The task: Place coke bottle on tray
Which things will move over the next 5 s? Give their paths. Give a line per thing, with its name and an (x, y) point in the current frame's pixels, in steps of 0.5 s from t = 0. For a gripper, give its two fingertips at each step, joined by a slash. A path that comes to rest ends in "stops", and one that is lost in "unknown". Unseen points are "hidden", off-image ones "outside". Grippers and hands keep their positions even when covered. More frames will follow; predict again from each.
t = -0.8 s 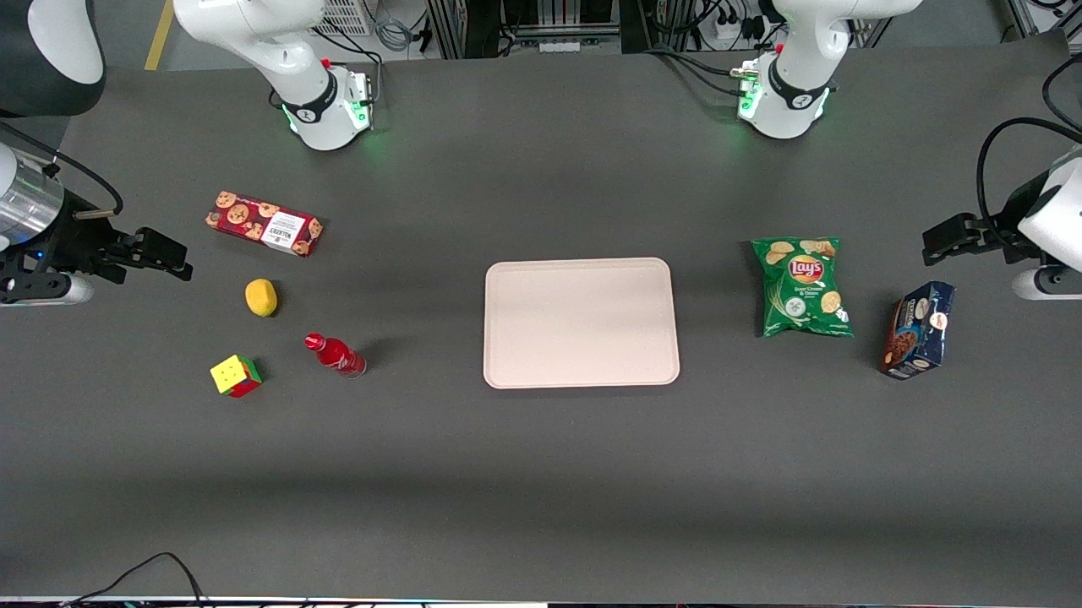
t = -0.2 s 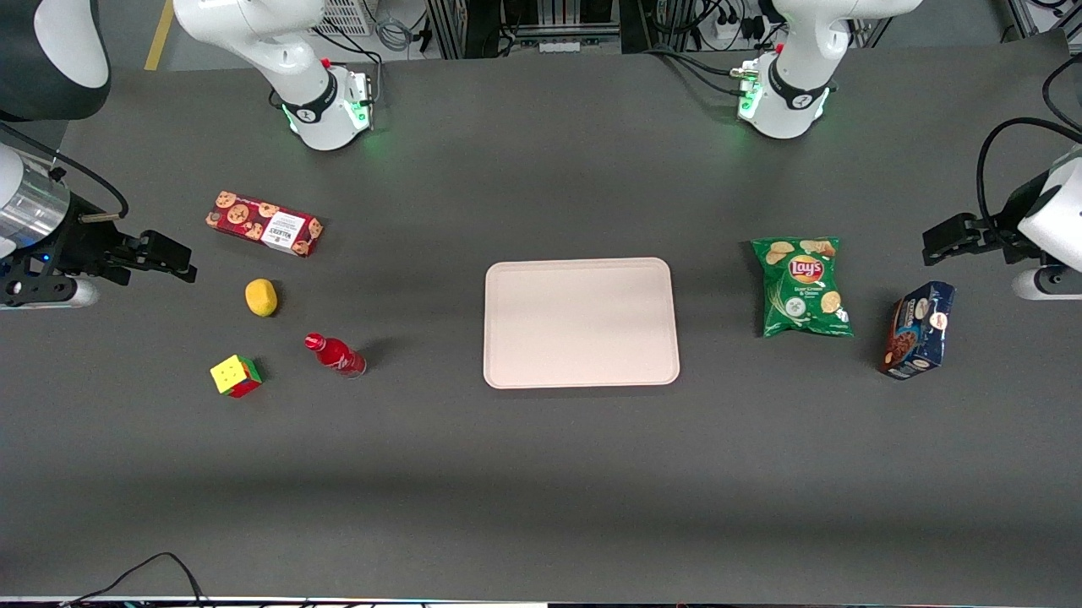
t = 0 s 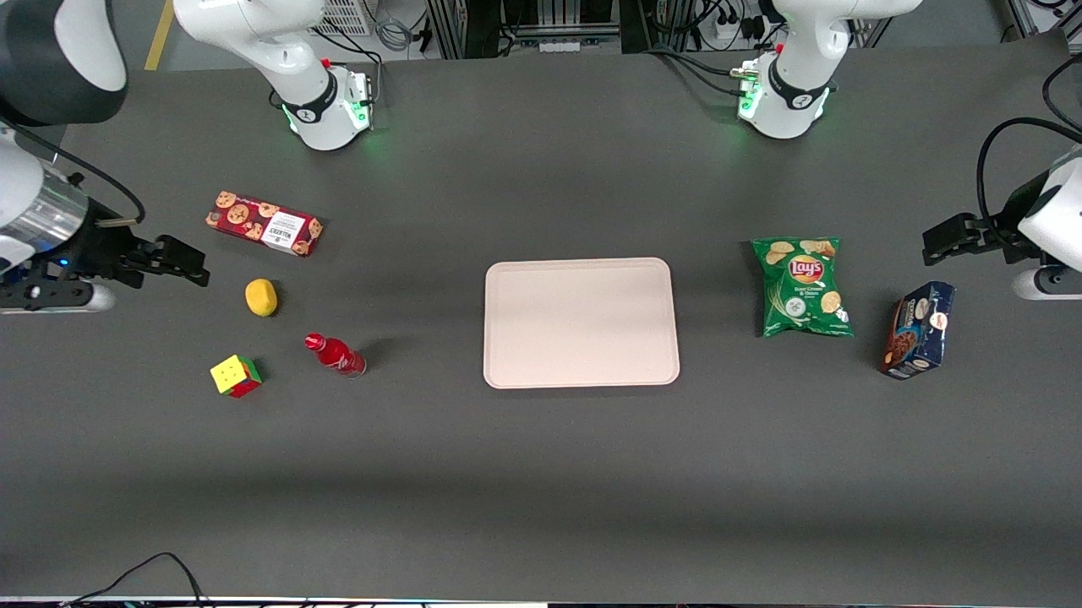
red coke bottle: (336, 355) (336, 355) (336, 355) (336, 355) (336, 355) (336, 355) (330, 352) (323, 349) (328, 323) (381, 300) (465, 292)
gripper: (147, 283)/(207, 281) (224, 325)/(281, 322) (278, 342)/(329, 338) (288, 344)/(337, 339) (297, 348)/(341, 342) (307, 346)/(338, 342) (314, 346)/(330, 344) (302, 341)/(319, 339) (285, 306)/(305, 303) (347, 276)/(368, 275) (453, 271)/(473, 271)

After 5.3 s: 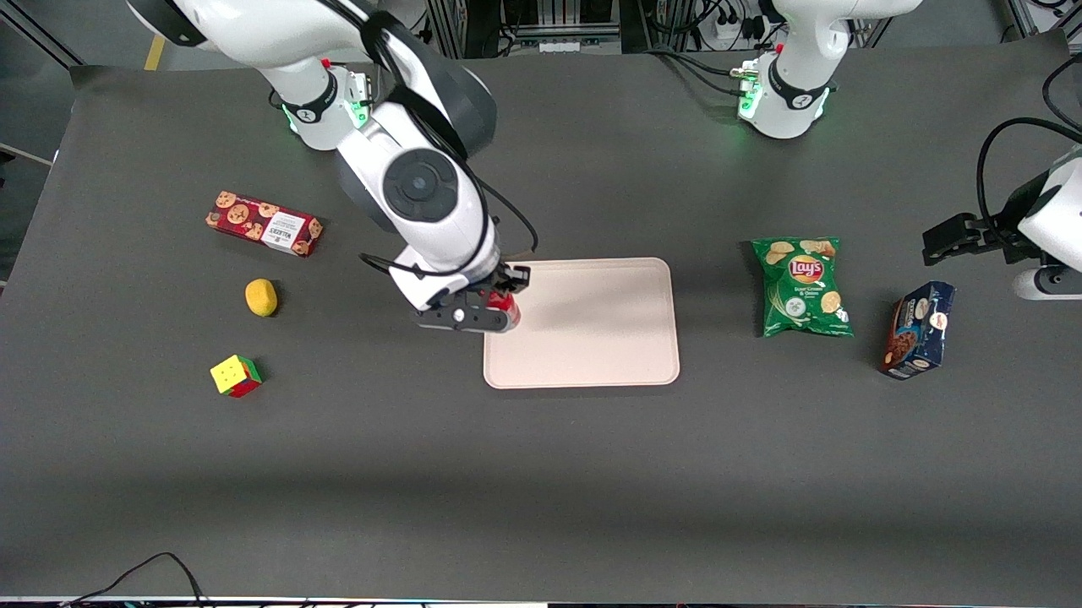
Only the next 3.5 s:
red coke bottle: (500, 307) (516, 329) stops
gripper: (485, 289)/(504, 291) (506, 319)/(524, 322) (510, 321)/(527, 323) (501, 319)/(535, 324) (461, 326)/(513, 335) (325, 312)/(383, 318) (168, 276)/(230, 277) (93, 252)/(156, 252)

